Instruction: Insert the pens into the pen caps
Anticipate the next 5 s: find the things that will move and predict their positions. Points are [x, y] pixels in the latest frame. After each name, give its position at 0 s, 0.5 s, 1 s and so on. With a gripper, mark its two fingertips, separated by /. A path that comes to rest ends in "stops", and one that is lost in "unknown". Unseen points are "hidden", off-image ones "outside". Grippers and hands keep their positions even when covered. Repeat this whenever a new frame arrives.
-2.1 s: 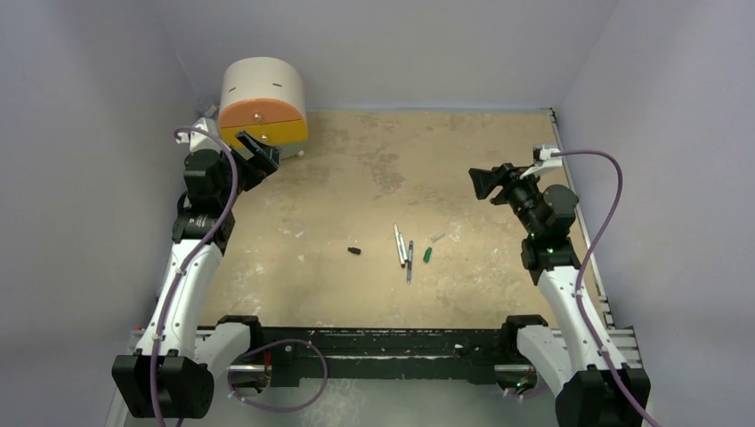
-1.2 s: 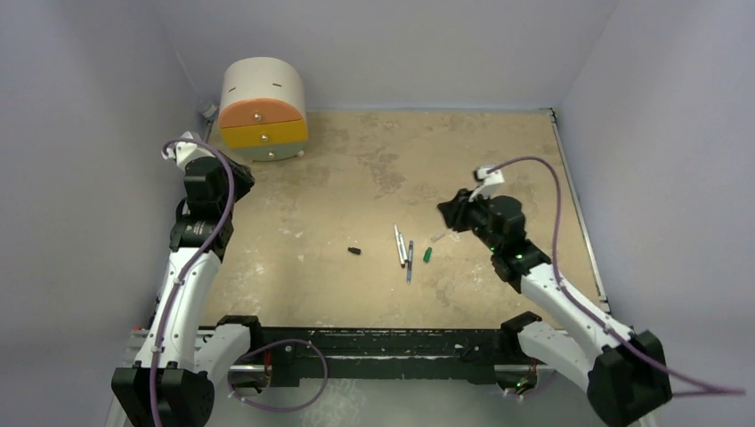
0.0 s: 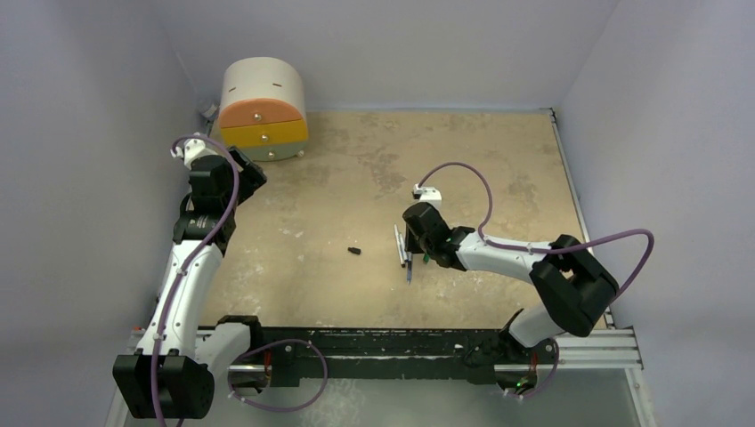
blue pen: [409, 261] [411, 262] [410, 253] [410, 242] [410, 239] [392, 226] [375, 214] [367, 201] [366, 190] [372, 182] [379, 189]
robot's left gripper: [236, 185]/[259, 169] [238, 186]/[261, 170] [239, 186]/[261, 170] [239, 187]/[262, 170] [240, 187]/[263, 170] [286, 180]/[304, 170] [343, 175]/[353, 178] [360, 184]/[366, 186] [364, 180]/[366, 181] [368, 161]/[368, 162] [376, 169]/[375, 170]
robot's right gripper: [406, 239]/[413, 238] [408, 245]/[414, 245] [408, 242]/[408, 242] [395, 224]/[405, 220] [408, 236]/[409, 236] [406, 214]/[406, 214] [376, 205]/[376, 205] [366, 205]/[366, 205] [371, 212]/[386, 199] [395, 211]/[405, 198] [390, 202]/[396, 192]

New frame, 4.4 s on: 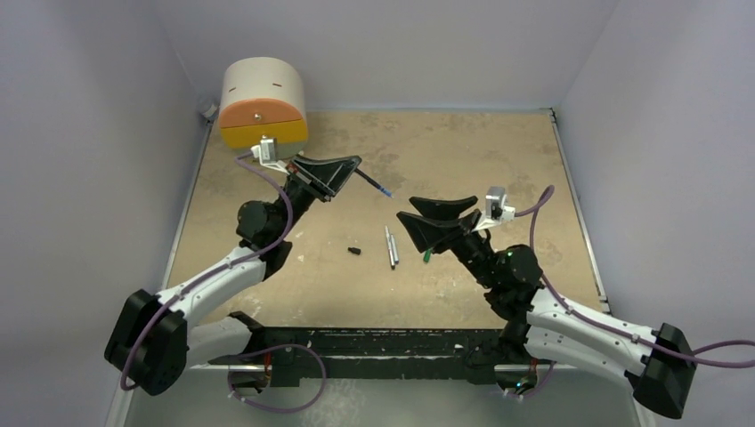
blue pen: [370, 180] [378, 188] [386, 195] [389, 200] [387, 216] [385, 231] [383, 221] [382, 211] [381, 201] [386, 189] [394, 167]
robot's left gripper: [359, 157]/[359, 158] [376, 169]/[375, 171] [377, 168]/[376, 170] [388, 166]/[387, 175] [371, 141]/[390, 159] [363, 199]/[371, 220] [362, 196]/[365, 221] [373, 184]/[373, 212] [381, 197]/[380, 218] [385, 212]/[384, 216] [398, 196]/[399, 199]
robot's right gripper: [399, 212]/[410, 198] [393, 201]/[400, 191] [385, 204]/[386, 202] [388, 203]/[388, 203] [392, 223]/[393, 222] [396, 234]/[397, 233] [387, 229]/[387, 229] [393, 212]/[393, 211] [386, 204]/[386, 203] [385, 203]/[386, 202] [424, 189]/[443, 169]

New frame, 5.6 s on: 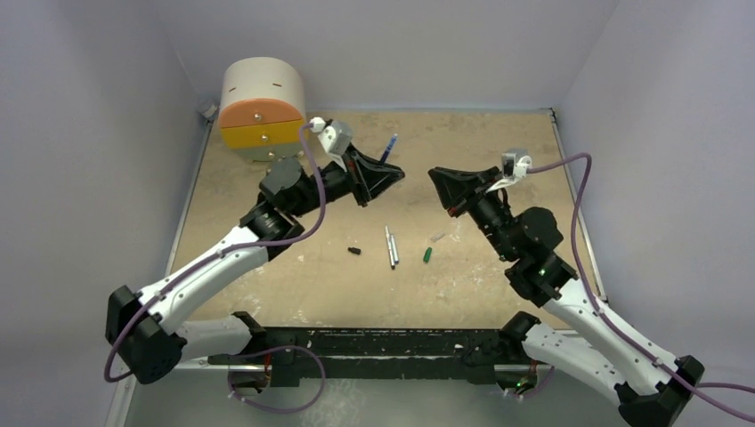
blue pen: [385, 157] [360, 162] [376, 181] [385, 184] [392, 184] [396, 187] [397, 190] [387, 187] [378, 184] stops
robot's left gripper: [402, 169]/[404, 172] [371, 175]/[374, 177] [391, 194]/[393, 196] [401, 196]/[403, 199] [410, 195]/[412, 198] [407, 193]/[413, 204] [409, 196]/[410, 198] [401, 196]/[403, 198] [383, 192]/[386, 194] stops
robot's right gripper: [430, 169]/[433, 167] [437, 205]/[444, 206] [427, 174]/[438, 164] [400, 174]/[409, 164] [392, 175]/[395, 171] [396, 176]/[396, 175] [399, 179]/[399, 179] [419, 176]/[434, 169] [431, 215]/[441, 218] [430, 218]/[450, 229] [436, 223]/[449, 234]

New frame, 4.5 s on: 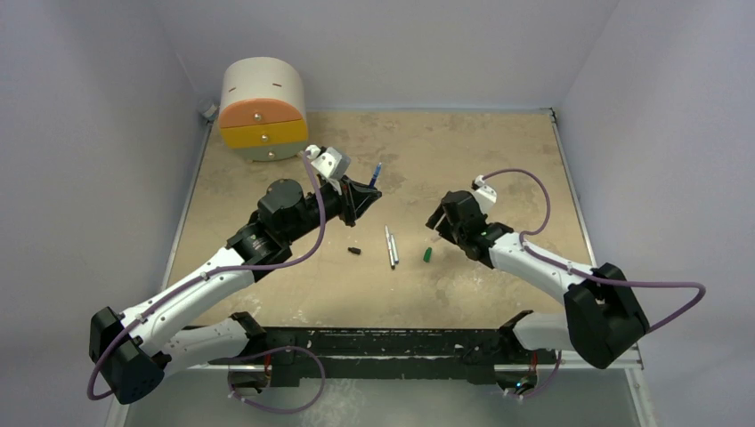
blue pen: [372, 183] [372, 183] [372, 183] [373, 183] [374, 186] [380, 197] [386, 206] [395, 210] [399, 206] stops
clear pen cap: [438, 237] [438, 237] [438, 237] [438, 237] [438, 237] hidden hidden [423, 157] [419, 165] stops
robot's left gripper: [378, 190]/[381, 192] [378, 190]/[380, 192] [378, 190]/[381, 192] [378, 190]/[381, 192] [378, 191]/[381, 193] [385, 201]/[387, 203] [398, 210]/[399, 212] [407, 216]/[409, 218] [411, 209]/[413, 211] stops
robot's right gripper: [432, 218]/[451, 230] [435, 224]/[448, 234] [436, 227]/[446, 237] [437, 229]/[439, 232] [436, 225]/[436, 225] [431, 183]/[431, 183] [428, 152]/[428, 152] [425, 153]/[425, 153] [421, 164]/[422, 164] stops

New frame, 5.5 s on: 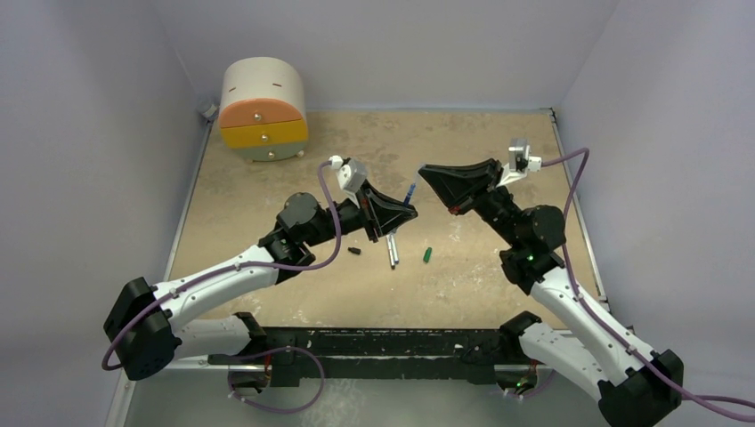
robot's left gripper: [415, 209]/[417, 211] [415, 209]/[417, 212] [412, 202]/[414, 205] [409, 199]/[411, 201] [411, 197]/[413, 200] [411, 195]/[413, 198] [413, 194]/[414, 197] [413, 195]/[415, 198] stops
robot's right gripper: [423, 167]/[423, 167] [423, 170]/[423, 170] [416, 172]/[416, 172] [416, 172]/[416, 172] [416, 168]/[416, 167] [412, 173]/[417, 167] [411, 175]/[418, 164] [409, 169]/[417, 156] [409, 163]/[409, 163] [408, 170]/[408, 169] [412, 175]/[412, 174]

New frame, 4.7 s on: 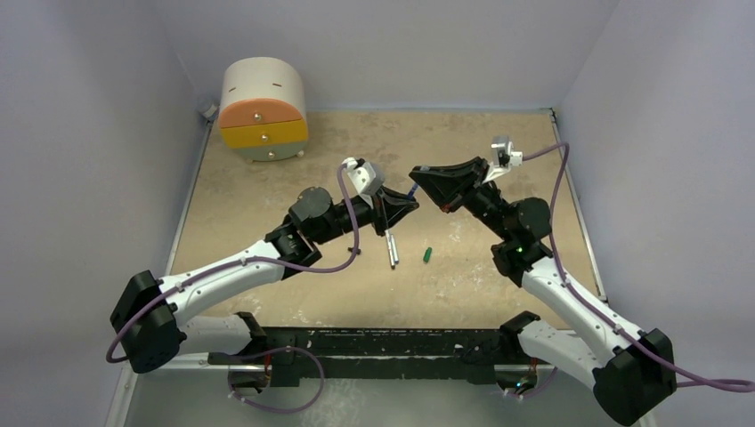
robot's right gripper: [411, 173]/[411, 172] [414, 173]/[415, 172] [411, 171]/[412, 170] [407, 175]/[408, 174] [400, 170]/[402, 166] [395, 179]/[404, 166] [405, 189]/[414, 174] [417, 180]/[426, 169] [416, 175]/[420, 170] [415, 173]/[416, 173] [411, 185]/[412, 184]

